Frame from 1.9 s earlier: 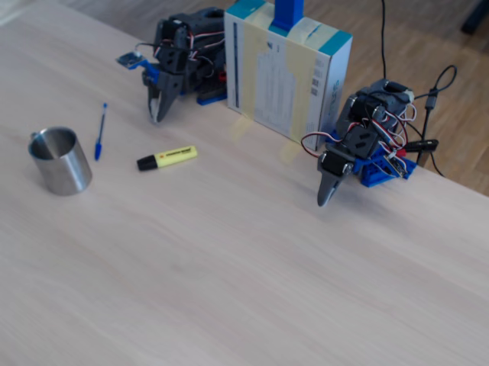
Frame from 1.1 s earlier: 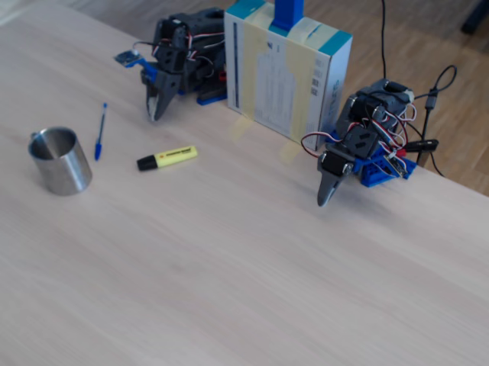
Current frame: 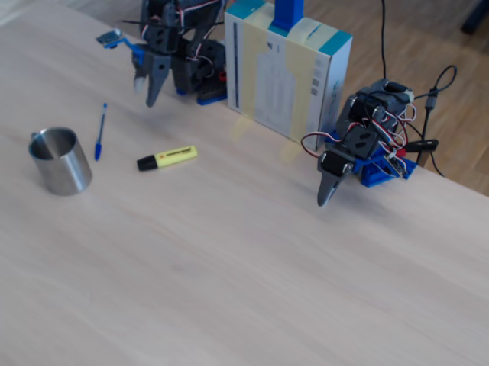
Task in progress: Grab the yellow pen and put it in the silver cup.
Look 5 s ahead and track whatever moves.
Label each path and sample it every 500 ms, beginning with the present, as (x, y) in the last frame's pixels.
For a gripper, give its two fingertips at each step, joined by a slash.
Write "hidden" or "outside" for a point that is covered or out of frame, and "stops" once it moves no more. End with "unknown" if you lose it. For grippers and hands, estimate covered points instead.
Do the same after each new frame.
gripper: (147, 109)/(126, 104) (154, 116)/(132, 113) (161, 142)/(138, 142) (160, 158)/(138, 158) (156, 165)/(134, 165) (160, 170)/(138, 169) (162, 172)/(141, 171) (163, 166)/(143, 164) (165, 163)/(145, 160) (171, 162)/(151, 161) (173, 162)/(152, 161)

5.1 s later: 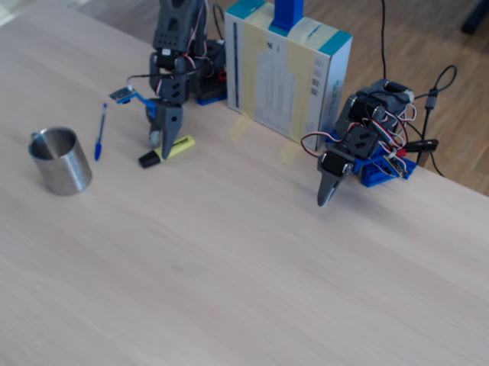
yellow highlighter pen: (167, 152) (167, 152) (167, 152) (167, 152) (167, 152) (168, 152) (169, 152) (170, 152) (172, 153) (170, 148) (167, 140)
gripper: (173, 162)/(152, 161) (175, 160)/(155, 159) (175, 160)/(155, 159) (175, 160)/(157, 159) (175, 159)/(167, 158) (175, 159)/(168, 158) (175, 159)/(168, 158) (175, 157)/(171, 157) (174, 157)/(170, 156) (173, 152)/(169, 152) (167, 146)/(162, 145)

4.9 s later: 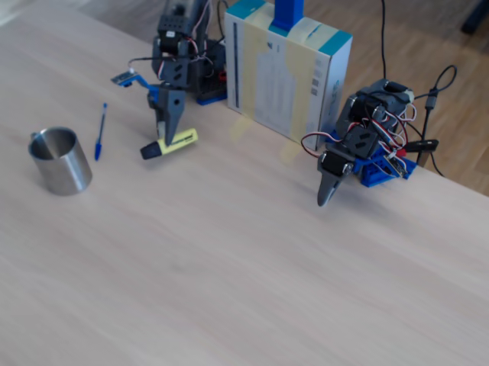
yellow highlighter pen: (169, 143) (159, 128) (150, 113) (127, 82) (99, 46) (82, 40) (69, 54) (56, 67) (49, 85) (46, 105) (46, 125)
gripper: (168, 147)/(163, 147) (164, 138)/(159, 138) (154, 116)/(149, 114) (132, 75)/(128, 71) (97, 38)/(95, 32) (77, 47)/(75, 41) (62, 60)/(60, 55) (51, 68)/(49, 62) (46, 80)/(45, 74) (39, 106)/(36, 101) (42, 123)/(40, 118)

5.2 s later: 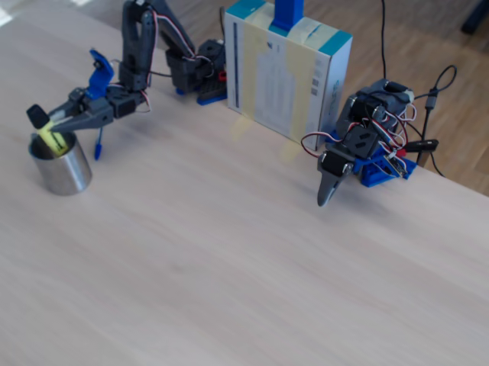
yellow highlighter pen: (48, 131) (40, 143) (43, 145) (54, 153) (58, 162) stops
gripper: (45, 130)/(42, 126) (37, 143)/(34, 138) (40, 145)/(36, 139) (43, 148)/(27, 126) (47, 154)/(24, 127) (48, 150)/(22, 122) (64, 129)/(37, 101) (87, 113)/(59, 88) (104, 112)/(77, 88) (121, 116)/(95, 99) (145, 125)/(127, 119)

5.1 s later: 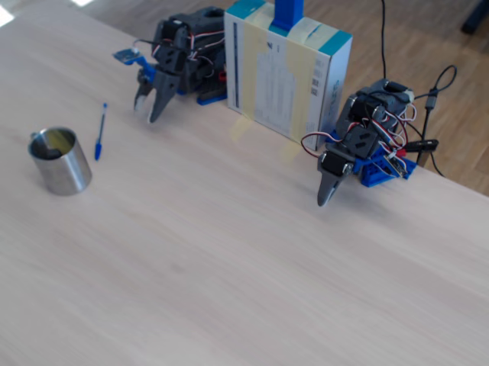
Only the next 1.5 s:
gripper: (148, 125)/(130, 119) (156, 123)/(156, 123) stops

